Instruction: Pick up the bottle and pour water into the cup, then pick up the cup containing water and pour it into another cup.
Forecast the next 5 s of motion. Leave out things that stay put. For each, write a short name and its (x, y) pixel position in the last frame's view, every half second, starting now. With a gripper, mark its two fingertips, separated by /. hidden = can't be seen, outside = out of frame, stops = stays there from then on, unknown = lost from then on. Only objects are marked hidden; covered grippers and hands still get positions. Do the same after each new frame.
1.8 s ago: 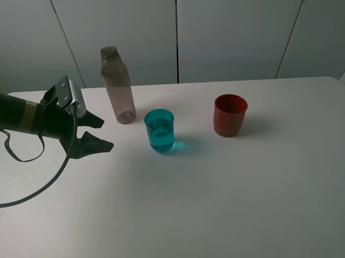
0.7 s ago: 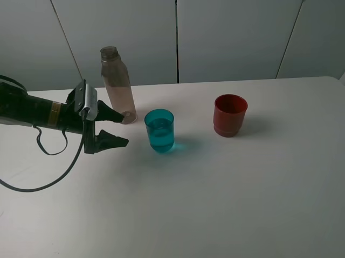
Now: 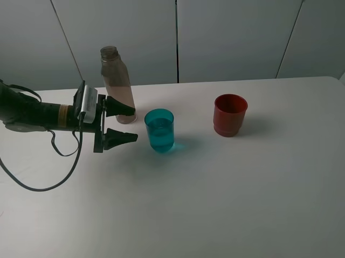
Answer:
black robot gripper: (135, 111)/(138, 137) (138, 117)/(140, 142) (139, 118)/(139, 144) (142, 121)/(142, 145) (145, 123)/(146, 146) (150, 121)/(151, 146) (155, 119)/(157, 144) (162, 117)/(165, 142) (165, 119)/(169, 142) (169, 119)/(174, 142) (170, 121)/(177, 144)

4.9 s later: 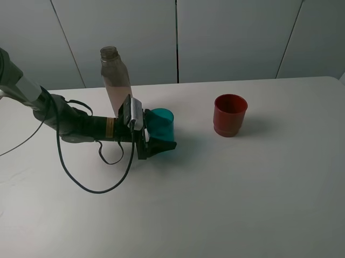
teal translucent cup: (160, 130) (160, 130) (162, 131) (165, 129) (166, 128) (166, 109) (176, 93) (187, 75) (194, 68) (201, 61) (206, 59)
black robot gripper: (170, 121)/(177, 145) (171, 119)/(178, 142) (173, 119)/(180, 142) (175, 120)/(181, 141) (176, 119)/(181, 139) (177, 103)/(183, 119) (185, 88)/(194, 101) (195, 74)/(203, 85) (200, 67)/(208, 80) (205, 60)/(213, 76) (209, 56)/(216, 74)

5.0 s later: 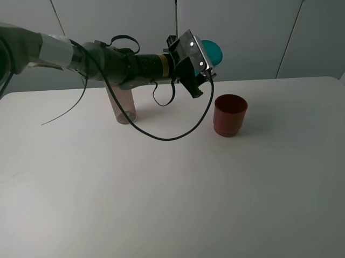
teal translucent cup: (206, 59) (206, 63) (209, 63) (211, 63) (215, 64) (218, 68) (217, 70) (216, 72) (214, 73) (214, 73) (217, 70)
black robot gripper: (209, 56)/(216, 74) (209, 58)/(215, 78) (212, 56)/(217, 78) (215, 54)/(219, 78) (219, 54)/(222, 79) (223, 57)/(225, 83) (223, 58)/(224, 84) (222, 58)/(222, 86) (220, 59)/(220, 87) (221, 58)/(220, 87) (224, 56)/(222, 84)

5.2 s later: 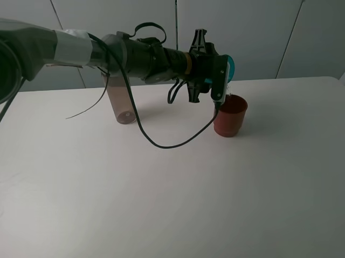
teal translucent cup: (217, 69) (218, 70) (219, 70) (221, 71) (225, 71) (226, 72) (227, 72) (229, 70) (231, 62) (233, 50) (235, 38)
black robot gripper: (225, 56)/(222, 83) (226, 57)/(221, 84) (229, 58)/(220, 84) (231, 59)/(220, 84) (235, 60)/(222, 84) (237, 61)/(222, 84) (239, 61)/(221, 83) (241, 59)/(222, 81) (241, 53)/(228, 75) (239, 44)/(235, 65) (236, 35)/(243, 55)

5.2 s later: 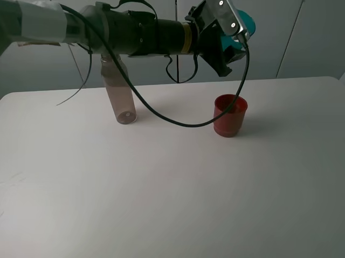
teal translucent cup: (236, 33) (229, 44) (203, 65) (179, 85) (176, 108) (178, 121) (178, 126) stops
black robot gripper: (236, 31)/(246, 52) (233, 41)/(246, 60) (208, 58)/(220, 79) (185, 78)/(195, 98) (184, 101)/(190, 123) (186, 114)/(192, 135) (187, 118)/(193, 138) (187, 117)/(194, 139) (187, 116)/(194, 140) (188, 102)/(195, 126) (186, 82)/(196, 105)

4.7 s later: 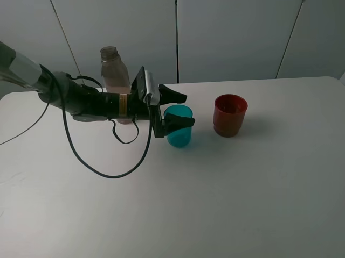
black robot gripper: (187, 97)/(195, 120) (185, 72)/(196, 95) (174, 33)/(197, 46) (137, 51)/(157, 38) (78, 45)/(103, 41) outside outside outside outside outside outside

